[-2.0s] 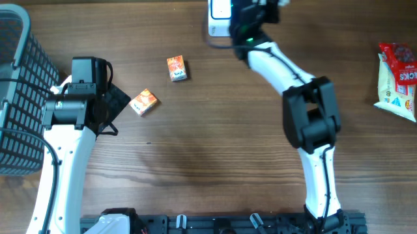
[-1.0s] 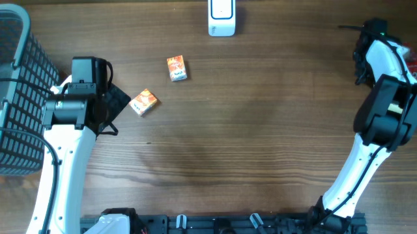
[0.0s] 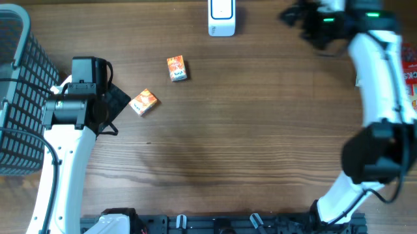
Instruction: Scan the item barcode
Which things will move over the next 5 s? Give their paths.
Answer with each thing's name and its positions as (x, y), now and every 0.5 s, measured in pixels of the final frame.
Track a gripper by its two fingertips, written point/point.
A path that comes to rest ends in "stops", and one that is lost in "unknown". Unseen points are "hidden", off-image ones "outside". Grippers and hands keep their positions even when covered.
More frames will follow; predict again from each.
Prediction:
orange tissue pack: (177, 68) (177, 68) (177, 68) (189, 65) (209, 59) (229, 53) (231, 50) (228, 51) (228, 48) hidden hidden
robot's right gripper: (270, 19)/(292, 35) (178, 69)/(199, 70) (176, 67)/(195, 69) (182, 70)/(188, 71) (196, 74)/(197, 74) (237, 58)/(237, 59) (235, 55)/(235, 55) (232, 56)/(232, 56) (232, 53)/(232, 53) outside outside

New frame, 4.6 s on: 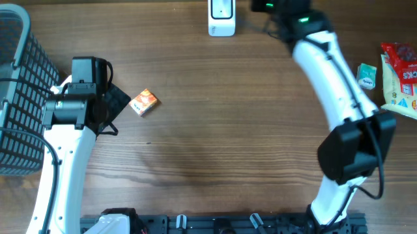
orange tissue pack: hidden hidden hidden (338, 34) hidden hidden (384, 77) stops
robot's left gripper: (90, 128)/(115, 101) (90, 128)/(115, 101) (90, 128)/(115, 101) (90, 128)/(115, 101) (90, 128)/(115, 101) (90, 128)/(115, 101) (90, 128)/(115, 101) (90, 128)/(115, 101) (101, 123)/(125, 96) (122, 118)/(148, 102) (137, 113)/(156, 106)
robot's right gripper: outside outside (234, 1)/(235, 1) (338, 39)/(339, 39) (375, 70)/(388, 72) (365, 52)/(397, 60) (244, 17)/(268, 25) (178, 62)/(204, 64) stops

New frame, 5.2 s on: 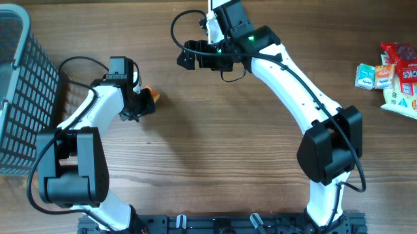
orange tissue pack: (147, 98) (147, 97) (147, 99) (150, 100) (163, 106) (175, 110) (180, 111) stops
robot's left gripper: (143, 112)/(153, 108) (149, 116)/(149, 116) (122, 88)/(150, 79) (142, 95)/(158, 90) (153, 108)/(153, 108) (178, 114)/(178, 114) (170, 122)/(171, 121) (114, 120)/(138, 102) (89, 127)/(112, 103) (85, 131)/(105, 104) (85, 132)/(105, 106)
robot's right gripper: (178, 62)/(205, 64) (178, 62)/(205, 64) (178, 62)/(205, 64) (178, 62)/(205, 64) (178, 62)/(205, 64) (178, 62)/(205, 64) (178, 62)/(205, 64) (176, 50)/(201, 62) (182, 89)/(210, 86) (163, 108)/(186, 98) (157, 128)/(171, 113)

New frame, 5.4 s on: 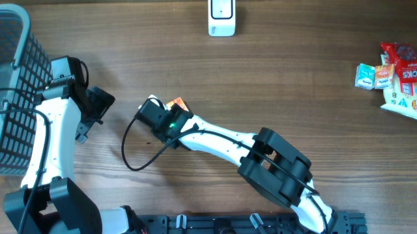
orange tissue pack: (179, 111) (180, 109) hidden hidden (179, 113) (180, 114) (180, 92) (187, 127) (195, 143) (200, 143) (200, 143)
robot's right gripper: (164, 128)/(176, 114) (174, 115)/(184, 106) (170, 120)/(179, 112) (169, 124)/(178, 115) (169, 124)/(178, 115) (176, 117)/(176, 117) (178, 92)/(179, 92) (188, 132)/(188, 132) (205, 132)/(209, 135) (216, 118)/(229, 118) (193, 133)/(205, 124)

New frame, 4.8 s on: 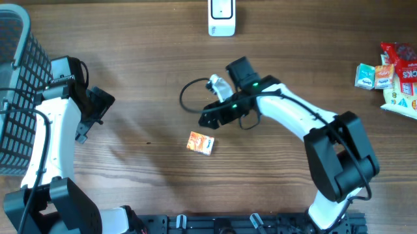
orange tissue pack: (200, 143) (200, 143) (199, 144) (198, 149) (197, 150) (197, 149) (196, 144) (202, 118) (219, 85) (218, 71) (217, 67)
robot's right gripper: (199, 124)/(214, 117) (195, 140)/(207, 132) (198, 145)/(210, 138) (194, 150)/(205, 146) (199, 145)/(211, 142) (195, 151)/(206, 149) (201, 149)/(202, 149) (214, 110)/(214, 110) (224, 88)/(224, 89) (222, 75)/(222, 75) (222, 72)/(222, 72)

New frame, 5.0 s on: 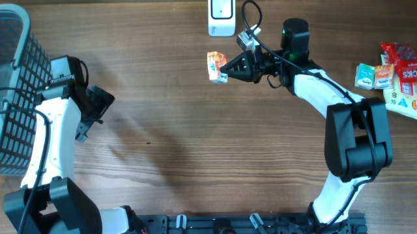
orange tissue pack: (217, 67) (222, 64) (223, 56) (240, 48) hidden hidden hidden hidden (387, 42) (376, 54) (369, 60)
robot's right gripper: (222, 72)/(222, 72) (228, 68)/(228, 69) (228, 65)/(228, 65) (241, 57)/(241, 57) (248, 3)/(249, 2) outside (223, 7)/(223, 6) outside (391, 45)/(395, 45) (383, 47)/(404, 46) (375, 41)/(396, 40)

